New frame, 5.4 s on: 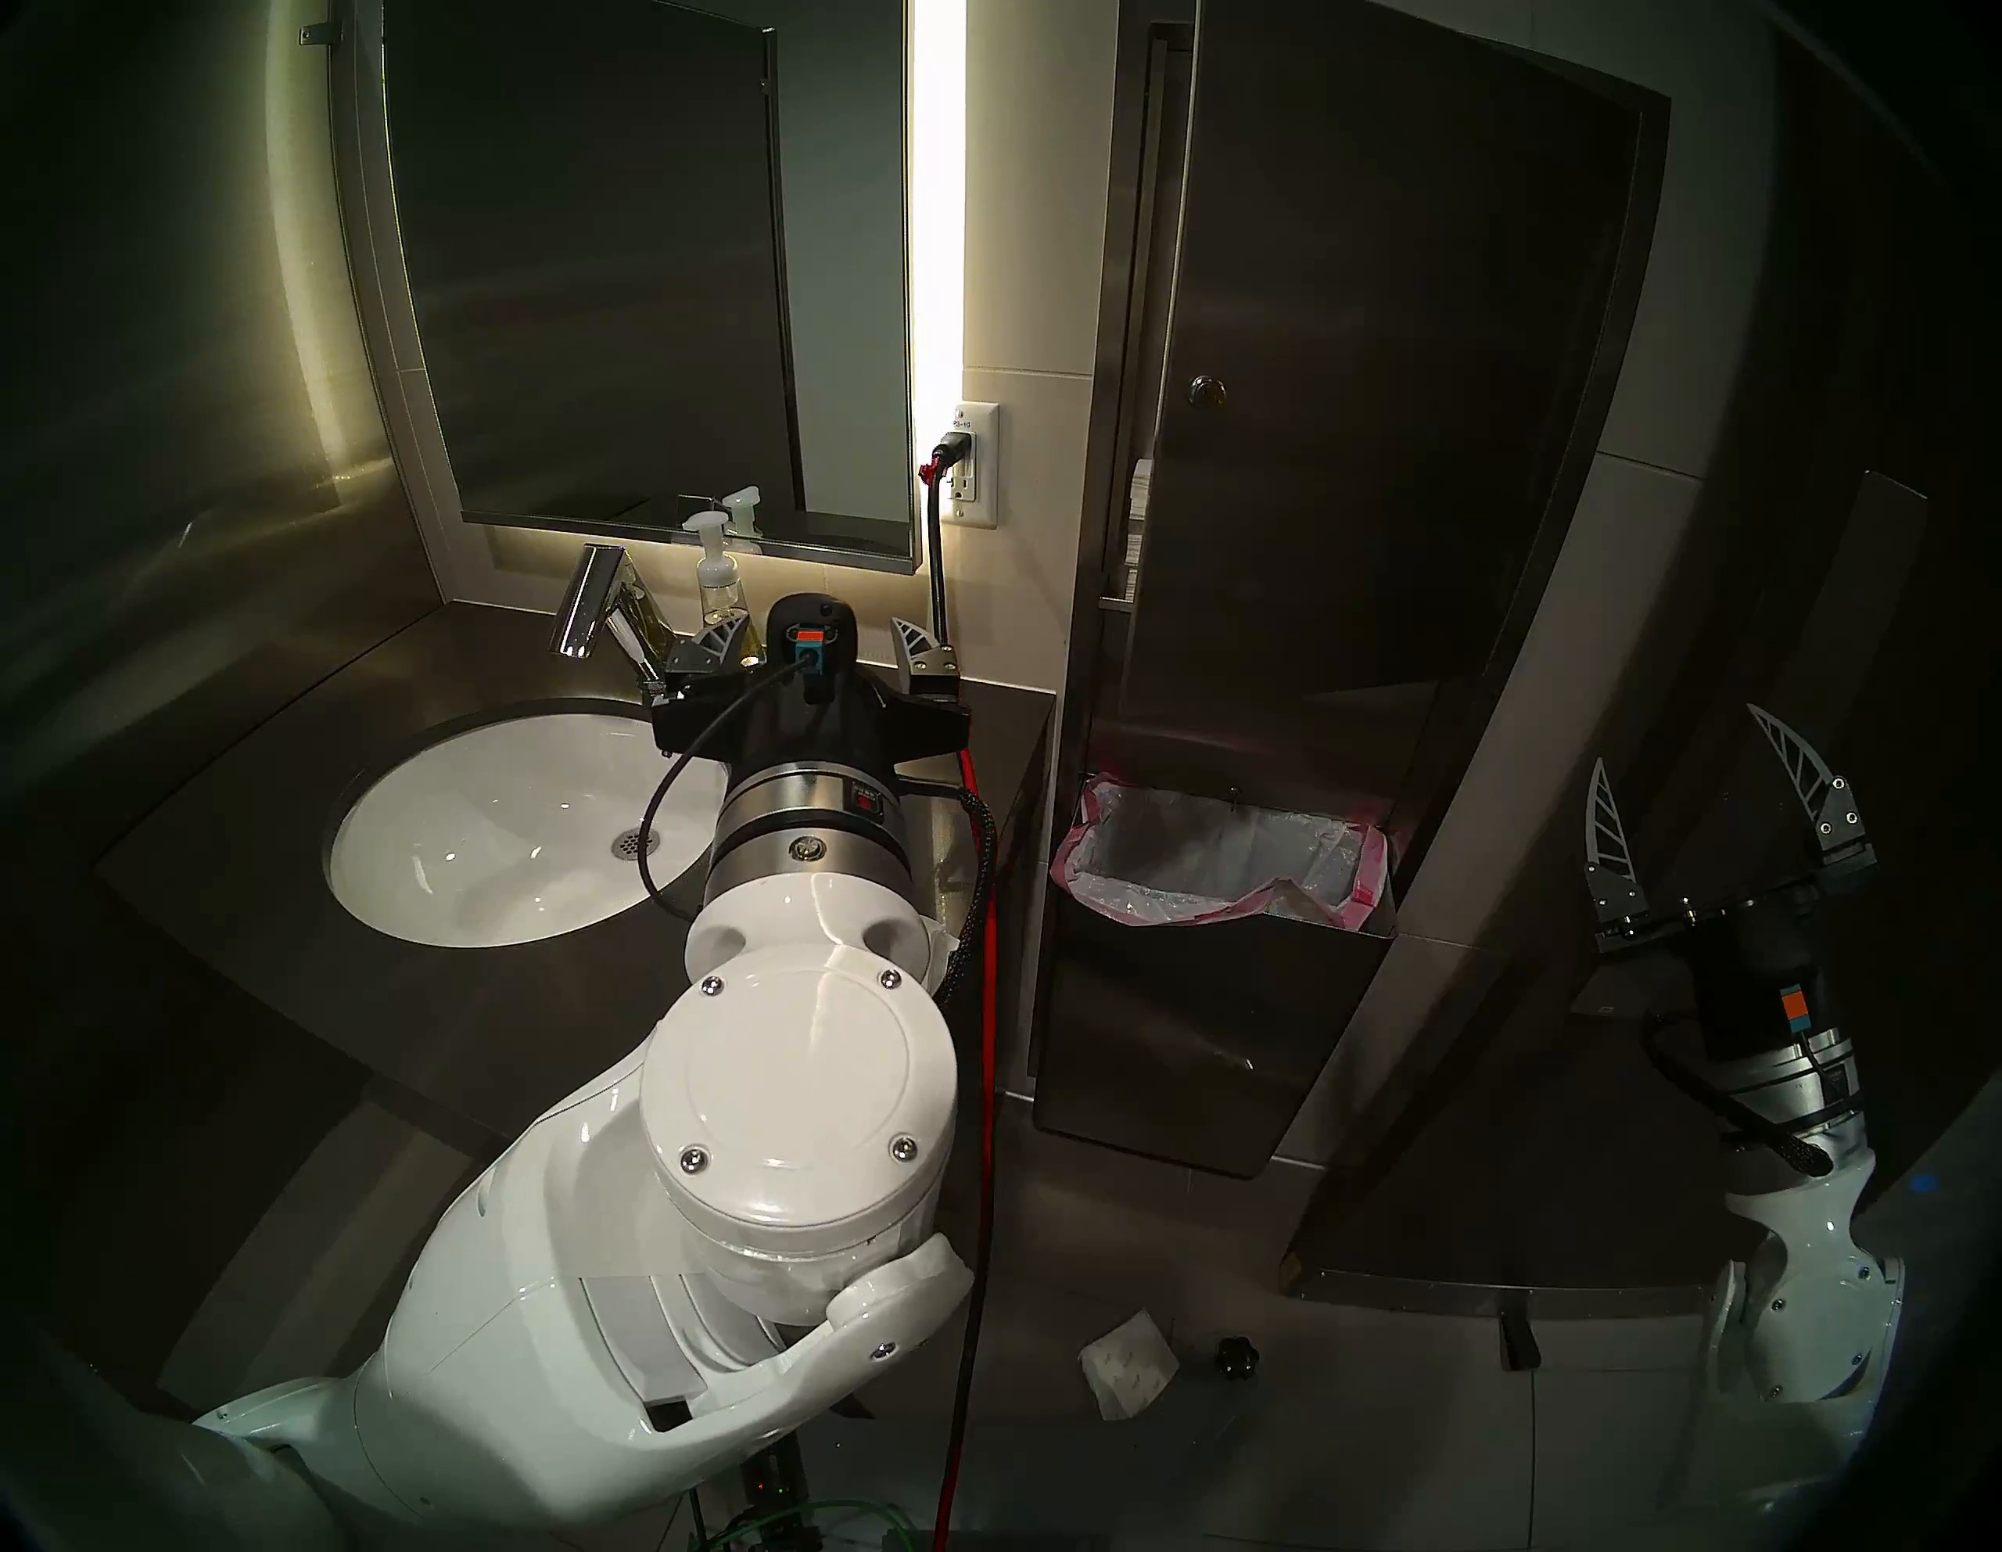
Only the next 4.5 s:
robot's left gripper: (742, 653)/(890, 655) (701, 555)/(853, 569) (753, 531)/(894, 560) (831, 520)/(961, 561) (961, 525)/(966, 527) (965, 517)/(969, 518) (1009, 535)/(1013, 536) (1019, 503)/(1023, 504) (1064, 490)/(1067, 490) (1113, 457)/(1117, 458)

